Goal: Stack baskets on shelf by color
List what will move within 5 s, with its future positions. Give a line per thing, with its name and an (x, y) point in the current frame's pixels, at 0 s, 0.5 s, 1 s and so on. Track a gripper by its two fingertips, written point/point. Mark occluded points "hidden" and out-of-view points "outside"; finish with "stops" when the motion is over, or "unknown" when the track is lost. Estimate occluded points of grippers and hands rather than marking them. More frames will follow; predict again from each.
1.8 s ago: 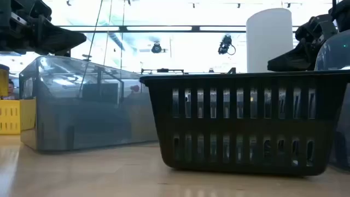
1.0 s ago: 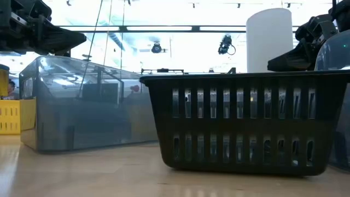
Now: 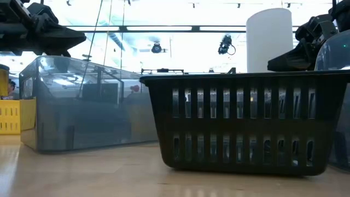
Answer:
robot's left gripper: (85, 39)/(84, 37) (81, 30)/(79, 28) (53, 38)/(53, 38) outside outside outside outside outside outside outside outside

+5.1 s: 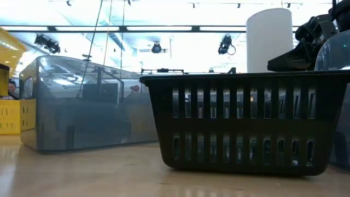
black slotted basket: (245, 123) (245, 123) (245, 123) (245, 123) (245, 123) (245, 123) (245, 123) (250, 123) (255, 123) stops
yellow slotted basket: (4, 52) (19, 59) (26, 82) (22, 104) (21, 113) stops
yellow slotted basket: (148, 120) (148, 120) (148, 120) (148, 120) (148, 120) (148, 120) (148, 120) (149, 120) (152, 119) (148, 111) (133, 82)
robot's left gripper: outside outside outside outside (51, 79)/(46, 80) (120, 80)/(118, 79) (135, 95)/(132, 97) (136, 100)/(131, 101) (136, 111)/(130, 113) (130, 114)/(130, 114) (133, 70)/(133, 70)

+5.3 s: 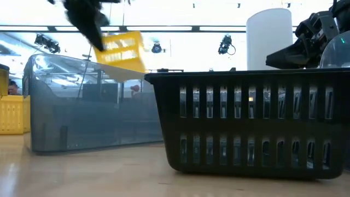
yellow slotted basket: (21, 117) (21, 117) (21, 117) (21, 117) (21, 115) (21, 112) (25, 103) (48, 68) (103, 70) (122, 87) (122, 95)
yellow slotted basket: (21, 113) (21, 113) (21, 113) (21, 113) (21, 111) (21, 108) (25, 98) (48, 64) (102, 66) (122, 84) (122, 93)
yellow slotted basket: (120, 56) (68, 60) (31, 76) (23, 98) (21, 107) (21, 103) (25, 94) (46, 60) (101, 62) (121, 81) (121, 90)
robot's left gripper: (103, 50)/(103, 50) (33, 35)/(33, 35) outside outside outside outside outside (33, 55)/(32, 55) (92, 61)/(91, 61) (116, 82)/(116, 82) (118, 95)/(117, 95)

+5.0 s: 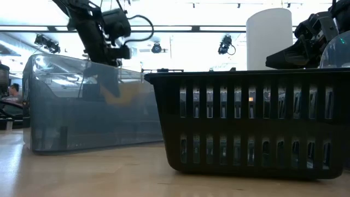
black slotted basket: hidden hidden hidden hidden hidden hidden (39, 119) (43, 119) (48, 119) stops
translucent gray bin: (96, 107) (96, 107) (96, 107) (96, 107) (96, 107) (98, 106) (99, 106) (101, 106) (105, 104) (118, 95) (159, 51)
yellow slotted basket: (122, 95) (120, 97) (120, 98) (120, 99) (120, 100) (122, 101) (125, 102) (127, 103) stops
yellow slotted basket: (122, 92) (120, 95) (120, 96) (120, 97) (120, 98) (122, 99) (125, 100) (127, 100) stops
yellow slotted basket: (121, 90) (120, 93) (120, 94) (120, 95) (120, 95) (122, 96) (125, 97) (127, 98) stops
robot's left gripper: (118, 93)/(118, 94) (116, 97)/(114, 99) (128, 82)/(125, 85) (131, 73)/(126, 68) (93, 46)/(74, 29) (48, 69)/(9, 60) (45, 101)/(24, 101) (39, 87)/(27, 85) (53, 88)/(32, 85) (57, 73)/(56, 73) (101, 33)/(101, 33)

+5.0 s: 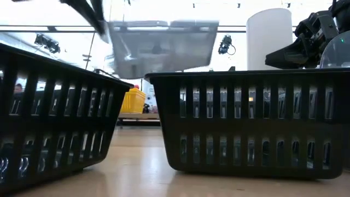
black slotted basket: (255, 123) (255, 123) (255, 123) (254, 123) (255, 122) (258, 122) (260, 122) stops
translucent gray bin: (161, 48) (208, 45) (238, 50) (230, 65) (214, 77) (209, 92) (210, 95) (211, 98) stops
translucent gray bin: (343, 100) (343, 100) (343, 100) (346, 107) (349, 118) hidden hidden hidden hidden hidden hidden
translucent gray bin: (225, 115) (225, 115) (225, 115) (222, 113) (213, 111) (208, 109) (209, 109) stops
robot's left gripper: (105, 34)/(104, 34) (159, 35)/(159, 35) (185, 54)/(185, 54) (173, 64)/(173, 64) (151, 67)/(149, 68) (153, 57)/(137, 62) (156, 63)/(142, 66) (157, 59)/(151, 59) (206, 10)/(200, 4) outside outside
robot's right gripper: (265, 59)/(263, 63) (265, 59)/(263, 63) (265, 59)/(263, 63) (265, 59)/(263, 63) (265, 59)/(263, 63) (265, 59)/(263, 63) (265, 59)/(263, 63) (265, 58)/(263, 61) (265, 58)/(263, 61) (264, 57)/(263, 61) (263, 51)/(262, 56)

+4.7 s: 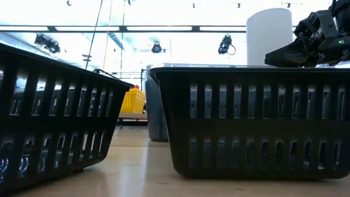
black slotted basket: (262, 122) (262, 122) (262, 122) (262, 122) (262, 122) (262, 122) (262, 122) (262, 122) (245, 122) (227, 121) (223, 121)
translucent gray bin: hidden hidden hidden hidden hidden hidden hidden hidden (335, 85) (313, 50) (251, 16)
robot's left gripper: outside (122, 2)/outside (93, 11)/(90, 7) (79, 20)/(76, 17) (71, 13)/(67, 9) (76, 18)/(73, 15) (78, 21)/(76, 18) (78, 22)/(76, 19) (77, 29)/(75, 26) (77, 28)/(74, 26) (69, 24)/(67, 23)
robot's right gripper: (264, 58)/(263, 62) (265, 29)/(263, 34) (264, 38)/(262, 46) (297, 39)/(292, 47) outside outside outside outside outside outside outside

